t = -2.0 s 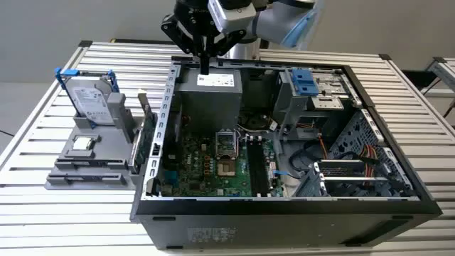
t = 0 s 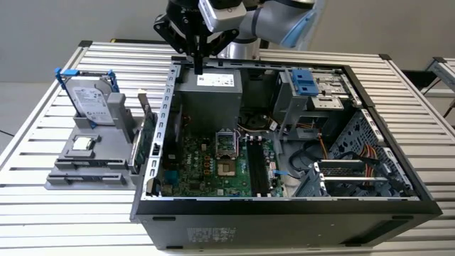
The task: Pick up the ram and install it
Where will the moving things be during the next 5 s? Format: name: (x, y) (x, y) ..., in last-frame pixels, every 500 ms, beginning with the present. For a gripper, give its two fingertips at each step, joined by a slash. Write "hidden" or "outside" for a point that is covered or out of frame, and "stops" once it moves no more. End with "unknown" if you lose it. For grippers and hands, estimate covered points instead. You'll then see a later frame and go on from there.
gripper: (200, 72)/(200, 72) (197, 72)/(197, 72) (194, 72)/(194, 72) (191, 71)/(191, 71) (188, 71)/(188, 71) (186, 71)/(186, 71) (183, 71)/(183, 71) (180, 71)/(180, 71) (177, 71)/(177, 71) (173, 71)/(173, 71) (170, 71)/(170, 71)

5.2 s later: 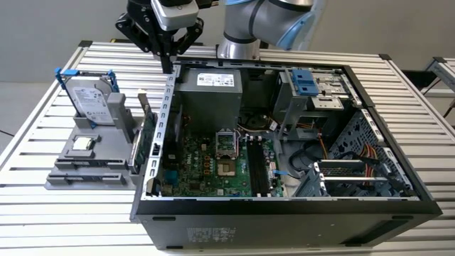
gripper: (170, 71)/(170, 71) (167, 71)/(167, 71) (165, 71)/(165, 71) (162, 71)/(162, 71) (159, 71)/(159, 71) (156, 70)/(156, 70) (153, 70)/(153, 70) (150, 70)/(150, 70) (147, 70)/(147, 70) (145, 70)/(145, 70) (142, 70)/(142, 70)

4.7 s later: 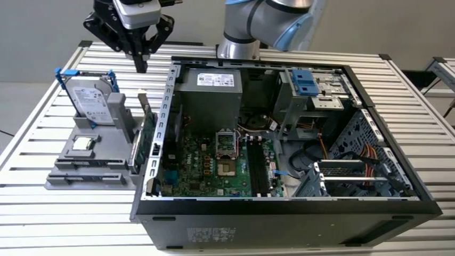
gripper: (144, 70)/(144, 70) (141, 70)/(141, 70) (139, 70)/(139, 70) (136, 70)/(136, 70) (132, 70)/(132, 70) (129, 70)/(129, 70) (125, 70)/(125, 70) (123, 69)/(123, 69) (120, 69)/(120, 69) (117, 69)/(117, 69) (113, 69)/(113, 69)

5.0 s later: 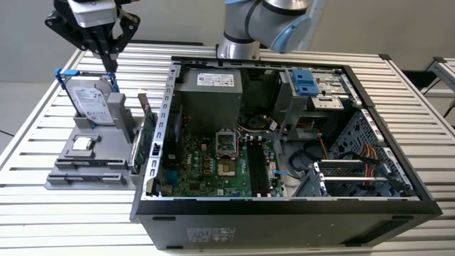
gripper: (113, 69)/(113, 69) (110, 69)/(110, 69) (107, 69)/(107, 69) (104, 69)/(104, 69) (101, 69)/(101, 69) (98, 69)/(98, 69) (95, 69)/(95, 69) (92, 69)/(92, 69) (88, 68)/(88, 68) (85, 68)/(85, 68) (80, 68)/(80, 68)

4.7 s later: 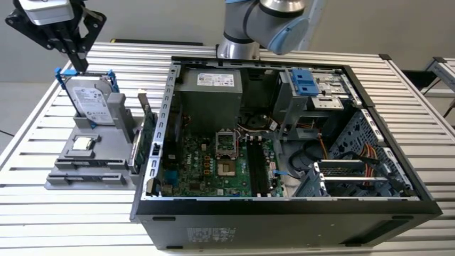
gripper: (83, 68)/(83, 68) (78, 68)/(78, 68) (74, 68)/(74, 68) (70, 68)/(70, 68) (67, 68)/(67, 68) (65, 68)/(65, 68) (63, 68)/(63, 68) (62, 68)/(62, 68) (62, 69)/(62, 69) stops

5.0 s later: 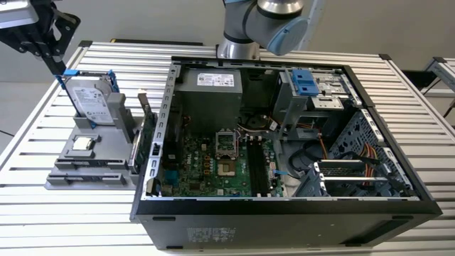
gripper: (60, 72)/(60, 72) (59, 73)/(59, 73) (59, 73)/(59, 73) (59, 74)/(59, 74) (59, 74)/(59, 74) (58, 75)/(58, 75) (57, 77)/(57, 77) (57, 77)/(57, 77) (57, 78)/(57, 78) (56, 80)/(56, 80) (54, 83)/(54, 83)

